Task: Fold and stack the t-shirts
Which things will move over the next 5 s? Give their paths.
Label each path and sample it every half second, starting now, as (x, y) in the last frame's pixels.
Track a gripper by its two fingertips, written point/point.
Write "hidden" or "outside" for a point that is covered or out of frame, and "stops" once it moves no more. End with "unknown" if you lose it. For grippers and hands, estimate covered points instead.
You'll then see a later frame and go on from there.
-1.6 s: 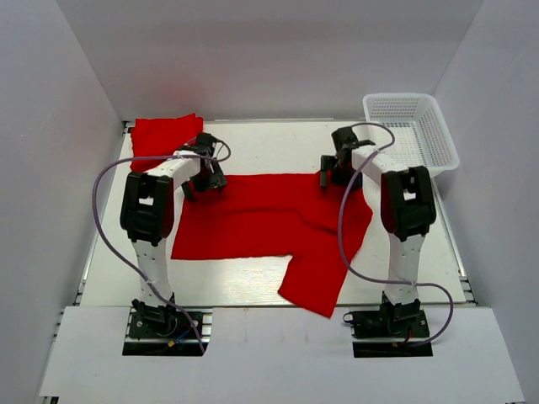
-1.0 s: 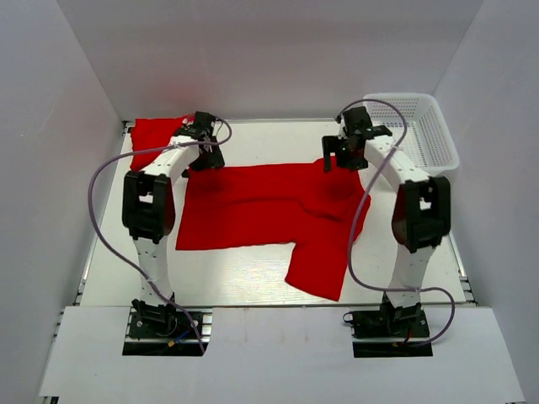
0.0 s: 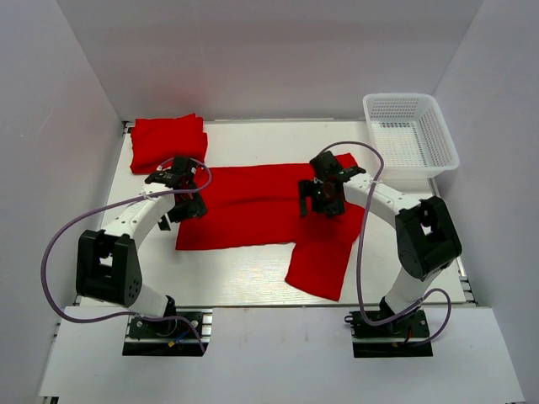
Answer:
robot's right gripper: (302, 216)/(326, 216) (304, 215)/(326, 215) (318, 209)/(318, 209) (318, 214)/(318, 214) (299, 221)/(324, 219) (323, 236)/(347, 233) (318, 225)/(334, 224) (321, 223)/(338, 223) (323, 230)/(340, 231) (330, 231)/(330, 231) (335, 224)/(335, 224)

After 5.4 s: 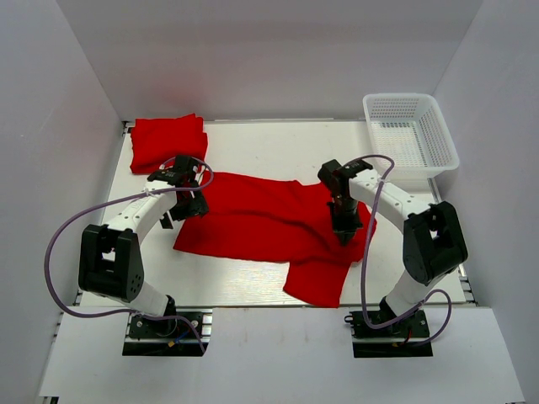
red t-shirt: (285, 229) (285, 229) (285, 229) (284, 222) (285, 205) stops
robot's left gripper: (172, 226)/(199, 217) (177, 211)/(203, 202) (206, 181)/(230, 176) (202, 184)/(225, 177) (196, 180)/(218, 172) (189, 159)/(214, 154) (165, 235)/(192, 223) (174, 250)/(198, 236) (178, 246)/(193, 235) (191, 235)/(191, 235) (187, 237)/(187, 237)
robot's right gripper: (343, 244)/(343, 244) (321, 231)/(347, 229) (320, 196)/(344, 199) (326, 179)/(348, 183) (323, 158)/(344, 160) (325, 139)/(349, 138) (334, 228)/(360, 230) (332, 251)/(357, 254) (331, 252)/(357, 256) (329, 266)/(354, 268) (328, 268)/(342, 269)

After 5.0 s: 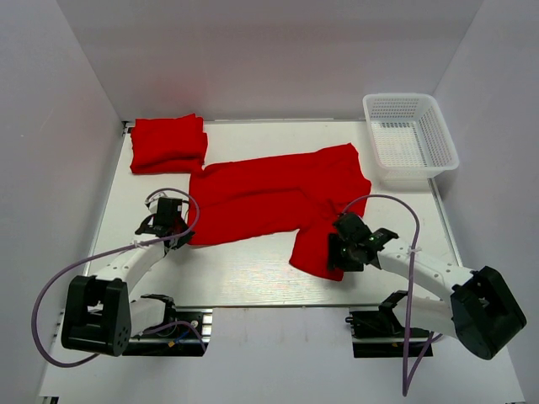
red t-shirt: (284, 202) (282, 211) (278, 213) (278, 206) (279, 200) stops
robot's left gripper: (187, 237)/(187, 237) (184, 244)/(184, 244) (180, 249)/(180, 249) (179, 226)/(179, 226) (174, 216)/(174, 216) (177, 208)/(177, 208) (176, 208)/(178, 207) (162, 204)/(183, 190) (190, 195)/(215, 186) (209, 200)/(233, 195) (207, 199)/(230, 194)
robot's right gripper: (328, 267)/(343, 268) (338, 278)/(338, 278) (337, 255)/(337, 255) (342, 202)/(342, 202) (350, 180)/(350, 180) (345, 172)/(345, 172) (342, 163)/(342, 163) (325, 163)/(349, 165) (317, 198)/(339, 203) (324, 203)/(346, 210) (330, 209)/(352, 215)

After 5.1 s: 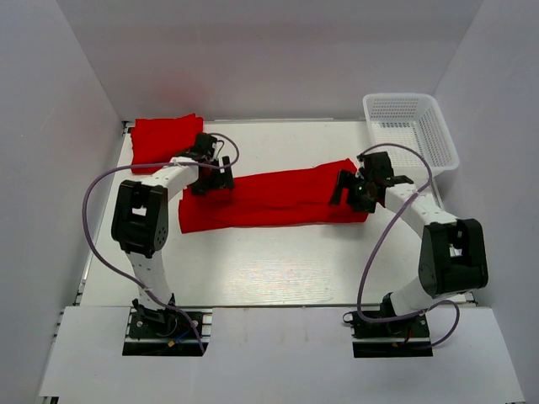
red t-shirt: (275, 199) (275, 199) (276, 198) (276, 194) (266, 205) (258, 220) (259, 217) (259, 217) (260, 216) (269, 208) (290, 194)
robot's left gripper: (206, 194)/(230, 189) (199, 185)/(224, 180) (189, 202)/(215, 196) (197, 218)/(222, 212) (237, 246)/(261, 246) (263, 305)/(289, 312) (288, 253)/(316, 263) (202, 215)/(232, 209) (178, 226)/(205, 215) (177, 228)/(204, 218) (201, 223)/(227, 218)
robot's right gripper: (330, 204)/(352, 209) (324, 189)/(346, 194) (322, 199)/(343, 204) (322, 194)/(343, 200) (291, 156)/(309, 160) (263, 150)/(278, 152) (279, 140)/(296, 140) (292, 142)/(314, 141) (267, 191)/(289, 188) (276, 175)/(298, 174) (297, 167)/(319, 162)

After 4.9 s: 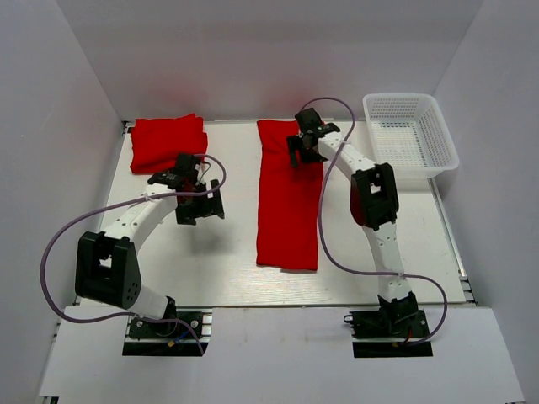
red t-shirt: (290, 194) (290, 194) (290, 194) (290, 194) (291, 196) (291, 200) (292, 182) (290, 177) (290, 173) stops
robot's left gripper: (197, 223)/(223, 217) (235, 243)/(260, 243) (243, 260)/(269, 262) (253, 260)/(269, 261) (265, 261)/(265, 261) (260, 268)/(260, 268) (264, 227)/(264, 227) (264, 196)/(264, 196) (265, 181)/(265, 181) (259, 175)/(272, 173) (232, 175)/(259, 171)
robot's right gripper: (296, 166)/(318, 162) (319, 226)/(345, 224) (306, 256)/(331, 255) (309, 264)/(322, 263) (321, 268)/(321, 268) (321, 270)/(321, 270) (323, 232)/(323, 232) (320, 205)/(320, 205) (318, 191)/(318, 191) (313, 180)/(322, 180) (305, 180)/(327, 178)

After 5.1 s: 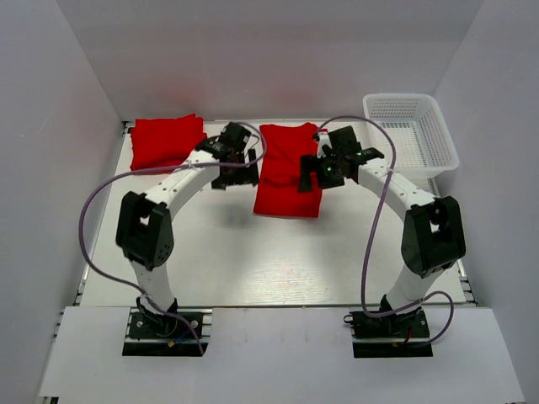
red t-shirt: (291, 171) (291, 171) (291, 171) (291, 171) (291, 171) (291, 171) (291, 171) (291, 184) (292, 200) stops
robot's left gripper: (226, 187)/(253, 184) (205, 233)/(233, 229) (205, 231)/(233, 227) (207, 228)/(235, 224) (223, 210)/(250, 209) (238, 208)/(260, 209) (254, 207)/(261, 207) (257, 221)/(257, 221) (254, 220)/(254, 220) (260, 186)/(260, 186) (257, 168)/(257, 168)
robot's right gripper: (298, 190)/(319, 187) (279, 197)/(298, 191) (276, 191)/(295, 185) (279, 163)/(300, 158) (308, 197)/(333, 195) (310, 210)/(334, 210) (313, 213)/(322, 213) (319, 228)/(319, 228) (327, 236)/(327, 236) (329, 208)/(329, 208) (326, 183)/(326, 183)

